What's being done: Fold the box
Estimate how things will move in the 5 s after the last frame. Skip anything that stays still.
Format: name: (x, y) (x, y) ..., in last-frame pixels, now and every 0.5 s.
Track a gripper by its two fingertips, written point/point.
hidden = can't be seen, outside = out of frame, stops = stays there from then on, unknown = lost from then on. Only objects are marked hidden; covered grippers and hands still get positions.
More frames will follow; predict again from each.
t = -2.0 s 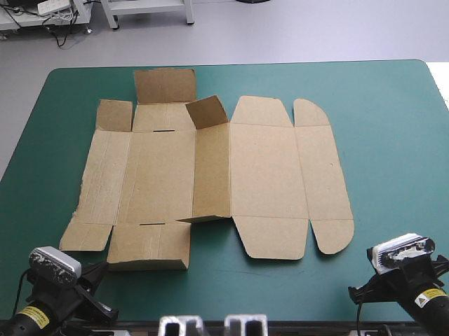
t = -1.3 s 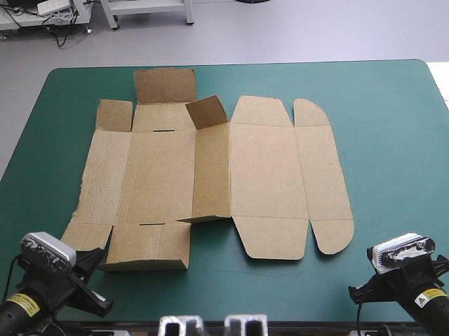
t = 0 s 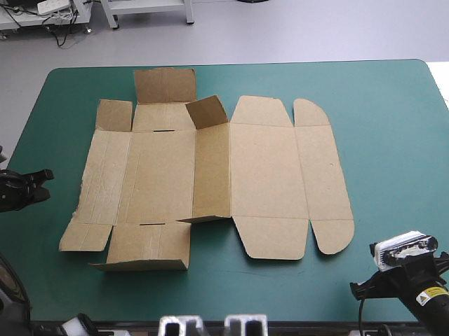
brown cardboard box: (206, 175) (206, 175) (206, 175) (208, 175) (197, 173) (211, 181) (235, 198) (247, 210) stops
left gripper: (49, 192)/(41, 200) (70, 191)/(61, 200) (92, 194)/(81, 204) (118, 187)/(113, 190) (96, 173)/(93, 176) (125, 138)/(122, 139) (183, 117)/(181, 114) (226, 129)/(226, 125) stops
right gripper: (379, 261)/(383, 260) (378, 264)/(382, 262) (378, 264)/(382, 262) (378, 264)/(382, 262) (378, 264)/(382, 262) (378, 264)/(382, 262) (378, 264)/(382, 262) (375, 245)/(379, 243) (369, 195)/(373, 191) (351, 163)/(354, 160) (332, 131)/(335, 128)

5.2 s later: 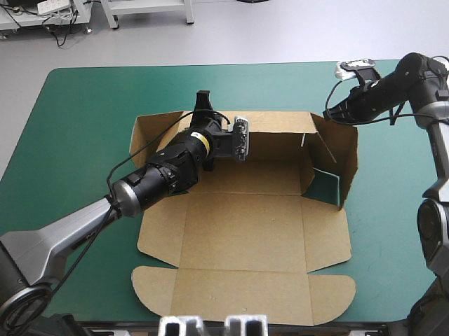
brown cardboard box: (245, 209) (243, 209) (241, 210) (240, 210) (242, 209) (246, 207) (250, 208) (255, 214) (247, 221) (243, 219) (244, 208)
left gripper: (224, 129)/(224, 125) (225, 129)/(225, 125) (226, 129)/(226, 125) (226, 129)/(226, 125) (226, 129)/(226, 125) (227, 131)/(226, 124) (234, 139)/(230, 120) (223, 144)/(212, 119) (140, 132)/(117, 119) (67, 115)/(43, 114) (69, 123)/(47, 121)
right gripper: (323, 115)/(326, 112) (317, 136)/(319, 133) (311, 156)/(313, 154) (304, 172)/(307, 171) (299, 164)/(305, 171) (301, 151)/(308, 168) (303, 147)/(309, 166) (301, 148)/(305, 164) (292, 156)/(298, 166) (292, 154)/(301, 158) (293, 136)/(306, 139)

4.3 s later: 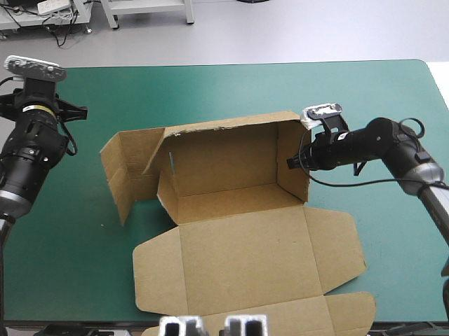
brown cardboard box: (243, 223) (243, 211) (244, 200) (244, 200) (244, 199) (260, 187) (277, 166) (263, 136) (245, 122) (257, 117) (263, 119)
left gripper: (67, 113)/(41, 111) (68, 121)/(45, 119) (70, 128)/(49, 126) (71, 131)/(52, 129) (72, 133)/(54, 132) (69, 132)/(57, 130) (71, 128)/(67, 127) (91, 124)/(90, 121) (107, 108)/(105, 104) (153, 91)/(152, 87) (168, 87)/(167, 84)
right gripper: (292, 160)/(299, 165) (293, 142)/(305, 145) (293, 124)/(310, 126) (289, 129)/(303, 131) (284, 133)/(296, 135) (297, 117)/(306, 120) (322, 85)/(329, 88) (345, 45)/(354, 52) (337, 32)/(346, 38) (330, 30)/(338, 35) (323, 38)/(331, 42)

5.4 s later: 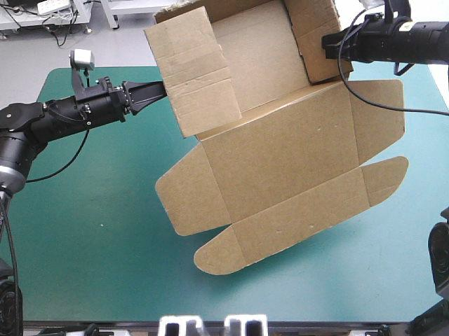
brown cardboard box: (271, 120) (275, 120) (279, 122) (258, 128) (250, 137) (229, 159) (227, 201) (233, 214) (240, 212) (247, 208) (245, 207)
left gripper: (174, 90)/(173, 85) (183, 94)/(182, 89) (189, 96)/(188, 91) (172, 93)/(170, 88) (165, 99)/(162, 95) (150, 108)/(145, 106) (159, 144)/(153, 144) (170, 161)/(165, 161) (177, 160)/(166, 164) (183, 157)/(165, 165) (186, 151)/(168, 161)
right gripper: (322, 41)/(330, 45) (324, 41)/(332, 46) (325, 43)/(333, 47) (295, 50)/(303, 54) (283, 64)/(290, 67) (279, 87)/(286, 88) (278, 135)/(283, 134) (280, 152)/(285, 151) (282, 147)/(290, 146) (285, 139)/(296, 137) (282, 137)/(298, 136)

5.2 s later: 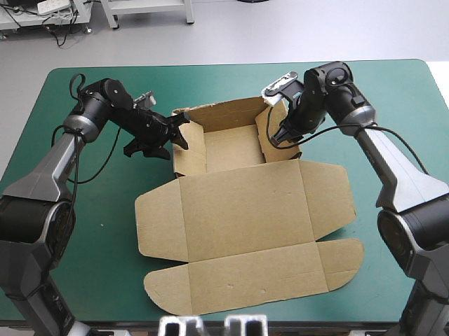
brown cardboard box: (243, 206) (243, 206) (243, 206) (286, 204) (331, 202) (368, 200) stops
left gripper: (187, 148)/(169, 158) (185, 128)/(165, 136) (120, 142)/(106, 142) (105, 159)/(85, 156) (92, 175)/(66, 170) (80, 188)/(50, 182) (71, 187)/(40, 181) (58, 203)/(37, 200) (70, 239)/(63, 237) (97, 258)/(93, 256) (102, 260)/(98, 258)
right gripper: (281, 136)/(299, 136) (290, 119)/(308, 122) (280, 126)/(297, 129) (331, 135)/(346, 136) (385, 144)/(396, 144) (427, 148)/(440, 148) (417, 135)/(440, 136) (397, 164)/(420, 163) (384, 224)/(396, 221) (381, 248)/(386, 246) (381, 252)/(386, 250)

